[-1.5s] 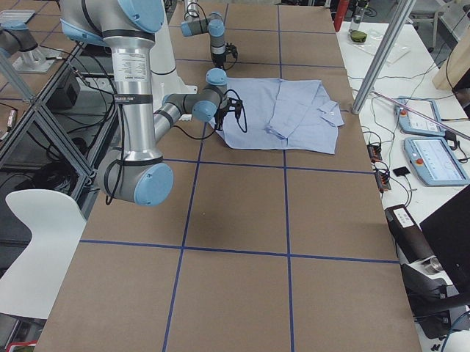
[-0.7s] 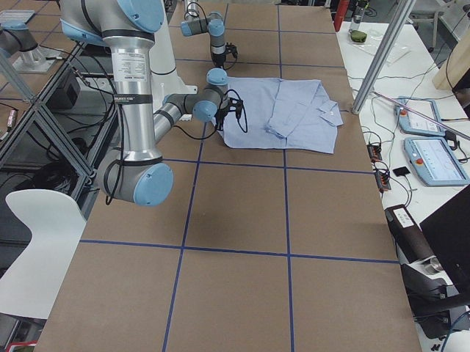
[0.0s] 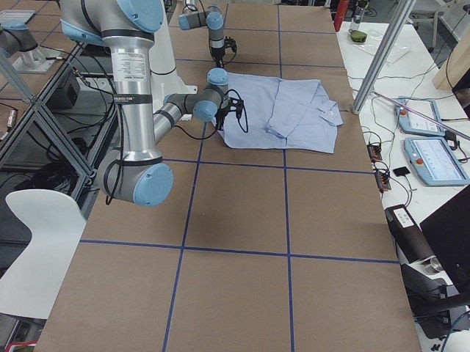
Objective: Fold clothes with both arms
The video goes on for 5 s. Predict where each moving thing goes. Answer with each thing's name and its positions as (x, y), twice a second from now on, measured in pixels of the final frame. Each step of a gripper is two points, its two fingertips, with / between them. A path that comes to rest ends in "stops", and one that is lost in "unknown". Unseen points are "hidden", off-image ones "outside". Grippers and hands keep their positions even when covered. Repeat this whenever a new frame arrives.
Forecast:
light blue shirt: (278, 114) (275, 111) (271, 109) (268, 107) (269, 108) (269, 108) stops
robot's left gripper: (220, 74)/(220, 74) (217, 64)/(217, 64) (215, 61)/(215, 61) (215, 60)/(216, 60) (217, 60)/(217, 60) (218, 60)/(218, 61) stops
robot's right gripper: (221, 129)/(221, 130) (216, 121)/(216, 121) (215, 114)/(215, 114) (215, 116)/(215, 117) (215, 118)/(215, 118) (217, 120)/(217, 120) (217, 120)/(217, 120) (219, 121)/(219, 121) stops

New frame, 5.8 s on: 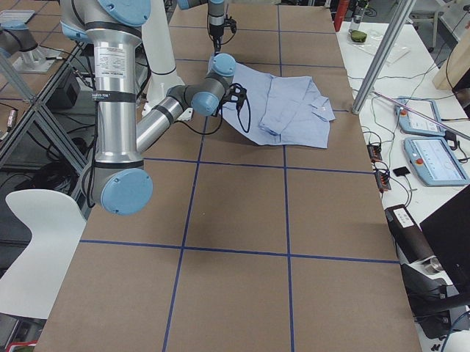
light blue shirt: (269, 106) (260, 105) (256, 105) (262, 106) (269, 108) (272, 108) (275, 107) stops
robot's left gripper: (216, 56)/(217, 57) (207, 53)/(207, 53) (201, 52)/(201, 52) (217, 51)/(217, 51) (246, 53)/(246, 53) (262, 57)/(262, 57) (272, 57)/(272, 57) (278, 62)/(278, 62) (282, 64)/(282, 64) stops
robot's right gripper: (216, 113)/(216, 113) (203, 111)/(203, 111) (196, 108)/(196, 108) (224, 107)/(224, 107) (250, 114)/(250, 114) (272, 118)/(272, 118) (284, 120)/(284, 120) (292, 123)/(292, 123) (297, 129)/(296, 129) stops

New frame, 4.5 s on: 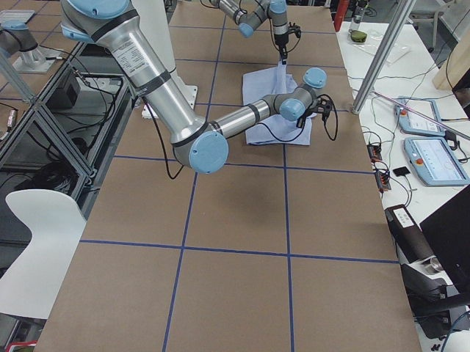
light blue shirt: (277, 108) (277, 108) (277, 109) (277, 110) (277, 110) (277, 110) (277, 110) (277, 110) (277, 110) (270, 113) (255, 119)
robot's left gripper: (284, 65)/(284, 65) (284, 65)/(284, 65) (285, 64)/(286, 66) (286, 54)/(290, 61) (285, 48)/(289, 55) (285, 47)/(289, 54) stops
robot's right gripper: (298, 126)/(298, 126) (299, 126)/(299, 127) (300, 125)/(300, 128) (300, 118)/(296, 133) (276, 122)/(273, 137) (261, 130)/(258, 145) (258, 131)/(255, 145) (257, 135)/(255, 145) (256, 138)/(255, 142) (249, 138)/(249, 138) (218, 125)/(218, 126)

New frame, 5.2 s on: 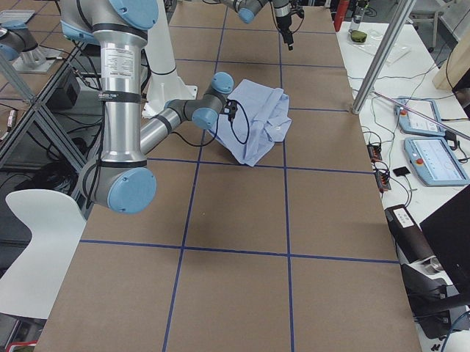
light blue shirt: (249, 121) (239, 124) (229, 128) stops
robot's left gripper: (286, 44)/(290, 51) (284, 45)/(288, 52) (257, 61)/(260, 67) (230, 76)/(235, 82) (226, 81)/(232, 88) (229, 81)/(235, 88) (232, 82)/(237, 88) (232, 83)/(237, 89) (233, 84)/(236, 88) (234, 87)/(234, 87) (237, 85)/(237, 85)
robot's right gripper: (202, 122)/(202, 122) (182, 123)/(182, 124) (212, 106)/(208, 120) (240, 93)/(236, 111) (244, 90)/(240, 109) (245, 91)/(241, 110) stops

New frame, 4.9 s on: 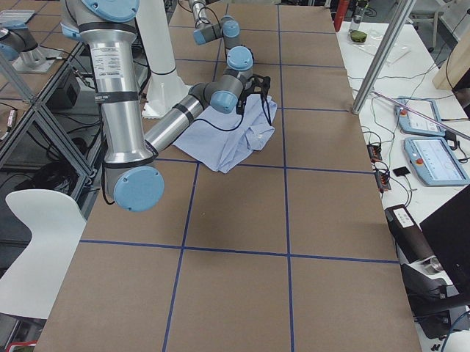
light blue shirt: (227, 128) (238, 124) (249, 121) (260, 117) (263, 117) stops
robot's left gripper: (236, 85)/(236, 85) (253, 83)/(253, 83) (278, 85)/(278, 85) (300, 87)/(300, 87) (311, 87)/(311, 87) (312, 85)/(314, 85) (305, 72)/(310, 75) (288, 59)/(292, 63) (279, 51)/(283, 55) stops
robot's right gripper: (246, 93)/(242, 112) (248, 93)/(244, 112) (251, 91)/(246, 110) (251, 91)/(247, 111) (252, 91)/(248, 111) (255, 94)/(251, 112) (256, 97)/(255, 114) (264, 98)/(264, 111) (269, 107)/(271, 118) (268, 115)/(271, 124) (267, 116)/(271, 125)

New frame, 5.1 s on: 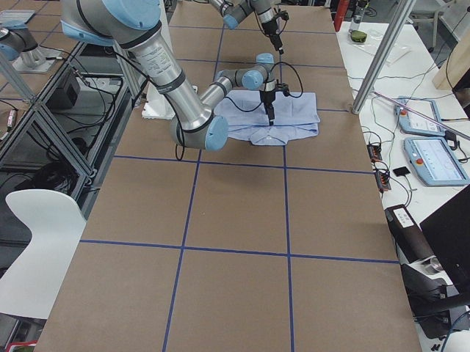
robot's left gripper: (278, 51)/(282, 55) (278, 52)/(282, 55) (278, 53)/(282, 56) (279, 53)/(282, 56) (279, 53)/(283, 56) (280, 53)/(283, 56) (274, 57)/(277, 61) (248, 75)/(252, 78) (227, 85)/(231, 89) (221, 88)/(224, 93) (221, 89)/(224, 93)
robot's right gripper: (267, 117)/(271, 125) (266, 118)/(269, 126) (265, 121)/(268, 128) (269, 127)/(274, 134) (273, 138)/(279, 146) (273, 143)/(281, 151) (262, 119)/(268, 131) (255, 107)/(258, 121) (251, 97)/(252, 111) stops

